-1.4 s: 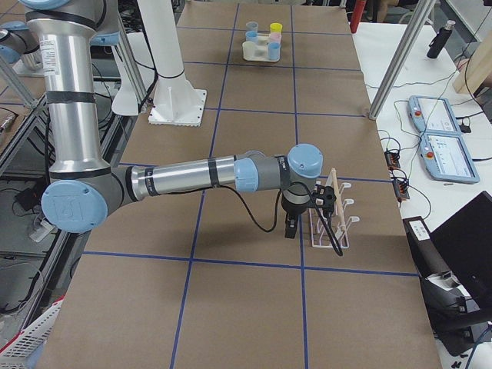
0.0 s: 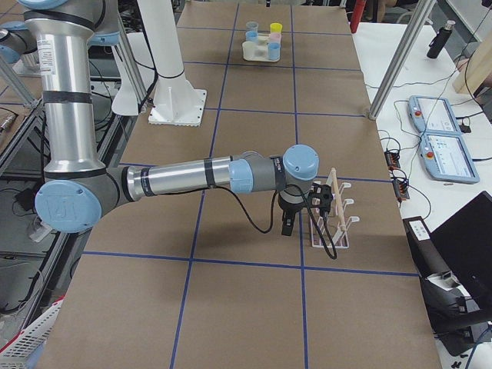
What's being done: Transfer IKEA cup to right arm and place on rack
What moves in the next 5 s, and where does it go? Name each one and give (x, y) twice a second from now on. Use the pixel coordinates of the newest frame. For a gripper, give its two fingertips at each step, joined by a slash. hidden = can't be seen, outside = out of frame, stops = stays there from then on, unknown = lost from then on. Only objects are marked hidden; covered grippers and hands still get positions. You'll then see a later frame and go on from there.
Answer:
yellow cup: (276, 30) (276, 30) (276, 30) (276, 30) (276, 30) (275, 30) (280, 27) (284, 24) (288, 21) (287, 28) (286, 35)
robot's left gripper: (268, 2)/(267, 8) (268, 11)/(268, 17) (275, 15)/(275, 21) (275, 19)/(275, 25) (274, 23)/(273, 28) (275, 27)/(275, 27) (280, 14)/(280, 14) (283, 6)/(283, 6) (286, 17)/(286, 17) (286, 31)/(287, 31) (282, 34)/(282, 34)
robot's right gripper: (289, 205)/(286, 230) (287, 199)/(285, 224) (285, 198)/(284, 223) (284, 198)/(283, 222) (283, 198)/(283, 222) (284, 196)/(284, 220) (287, 183)/(289, 206) (298, 162)/(298, 182) (298, 130)/(296, 148) (292, 93)/(288, 111) (286, 57)/(279, 77)

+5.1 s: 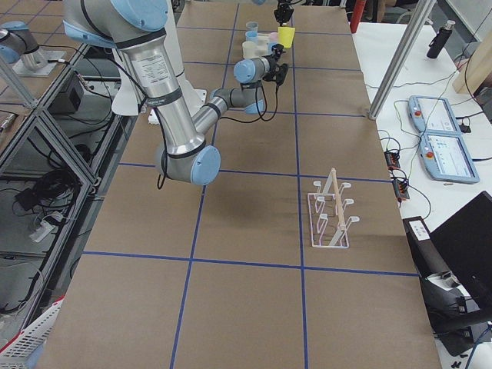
yellow cup: (286, 37) (281, 27) (277, 18) (273, 13) (272, 13) (270, 13) (270, 13) (284, 40) (299, 68) (317, 97) (339, 128)
robot's left gripper: (281, 33)/(282, 33) (275, 26)/(275, 26) (271, 16)/(271, 16) (265, 15)/(266, 15) (264, 15)/(264, 14) (263, 14)/(263, 14) (261, 14)/(264, 12) (262, 13)/(276, 3) (277, 18)/(291, 5) (288, 28)/(300, 18) (294, 36)/(304, 29)
robot's right gripper: (283, 52)/(277, 71) (276, 30)/(269, 48) (274, 21)/(268, 38) (273, 12)/(267, 29) (272, 10)/(267, 27) (274, 10)/(268, 27) (274, 11)/(269, 24) (275, 13)/(271, 26) (294, 50)/(292, 64) (321, 90)/(321, 105) (339, 119)/(344, 131)

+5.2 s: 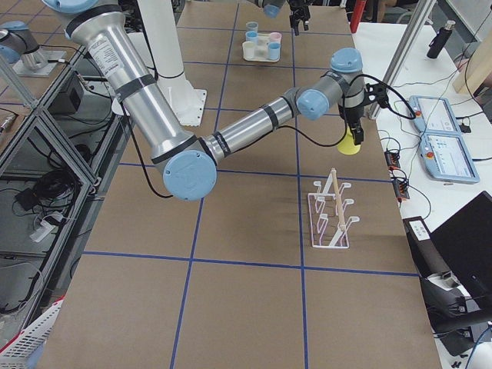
yellow cup: (349, 142) (350, 156) (351, 170) (351, 181) (349, 185) (346, 188) stops
pink cup: (274, 40) (274, 40) (274, 40) (274, 40) (274, 40) (274, 40) (274, 40) (274, 40) (274, 40) (274, 39) (281, 32)
robot's left gripper: (297, 36)/(305, 32) (298, 36)/(305, 32) (298, 35)/(305, 32) (298, 35)/(305, 32) (297, 34)/(304, 31) (290, 25)/(294, 24) (280, 23)/(282, 25) (274, 28)/(276, 33) (271, 33)/(273, 37) (272, 37)/(272, 38) (279, 24)/(279, 24)
robot's right gripper: (352, 130)/(357, 143) (367, 154)/(373, 168) (362, 163)/(368, 177) (356, 171)/(361, 184) (353, 167)/(361, 186) (349, 154)/(356, 174) (344, 142)/(348, 162) (338, 136)/(342, 155) (335, 135)/(339, 155) (332, 135)/(335, 154) (329, 127)/(331, 146)

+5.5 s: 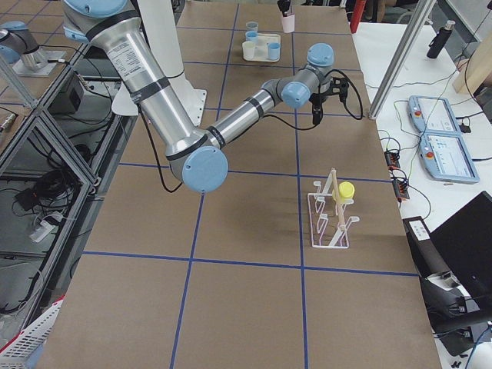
pink cup: (288, 23) (285, 22) (283, 21) (281, 15) (278, 10) (275, 12) (273, 13) (272, 13) (292, 42) (315, 76) (350, 131)
robot's left gripper: (285, 23)/(286, 23) (281, 43)/(281, 43) (278, 33)/(278, 33) (275, 16)/(275, 15) (272, 12)/(273, 11) (268, 14)/(268, 14) (265, 16)/(266, 15) (263, 16)/(270, 11) (269, 21)/(282, 6) (282, 24)/(291, 16) (290, 22)/(297, 18)
robot's right gripper: (313, 99)/(312, 117) (299, 58)/(293, 79) (291, 29)/(285, 51) (281, 15)/(276, 37) (276, 9)/(271, 30) (277, 8)/(272, 29) (277, 8)/(272, 27) (276, 9)/(273, 24) (296, 24)/(293, 40) (321, 74)/(320, 90) (353, 118)/(355, 135)

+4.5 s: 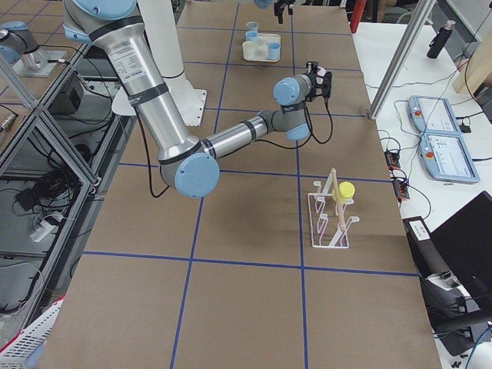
pink cup: (317, 79) (353, 136) (356, 166) (355, 192) (354, 201) (353, 202) (351, 203) (348, 205) (345, 210) stops
robot's left gripper: (283, 24)/(292, 17) (291, 22)/(298, 18) (294, 20)/(299, 18) (294, 20)/(299, 19) (293, 20)/(298, 19) (293, 19)/(298, 19) (292, 19)/(297, 19) (286, 22)/(291, 23) (278, 28)/(281, 32) (272, 36)/(275, 41) (270, 42)/(273, 47)
robot's right gripper: (323, 78)/(323, 94) (355, 123)/(358, 140) (361, 167)/(369, 182) (358, 189)/(364, 205) (360, 188)/(367, 204) (358, 190)/(364, 206) (355, 192)/(361, 207) (351, 192)/(357, 207) (352, 184)/(360, 205) (354, 177)/(364, 197) (354, 170)/(363, 191)

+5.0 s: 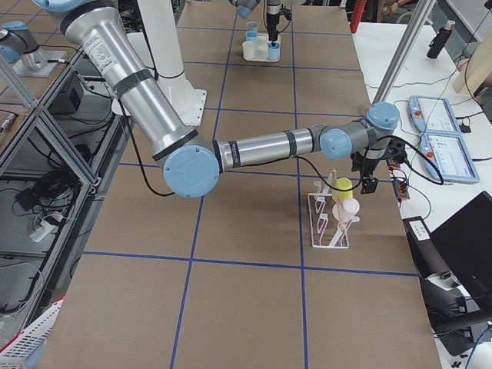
light blue cup: (274, 51) (278, 47) (282, 44) (283, 38) (279, 31) (275, 23) (272, 17) (266, 14) (260, 12) (258, 12) (264, 14)
robot's left gripper: (270, 41)/(273, 47) (271, 47)/(271, 49) (275, 41)/(276, 41) (281, 42)/(282, 42) (277, 42)/(278, 42) (271, 28)/(272, 28) (267, 23)/(267, 22) (260, 18)/(261, 17) (253, 18)/(254, 17) (251, 17)/(252, 17) (249, 18)/(253, 15)
robot's right gripper: (354, 172)/(363, 192) (347, 144)/(353, 166) (327, 118)/(330, 139) (301, 99)/(300, 118) (287, 61)/(281, 83) (272, 33)/(269, 56) (260, 18)/(259, 40) (258, 11)/(256, 32) (259, 7)/(257, 28) (259, 7)/(257, 26) (260, 8)/(258, 23)

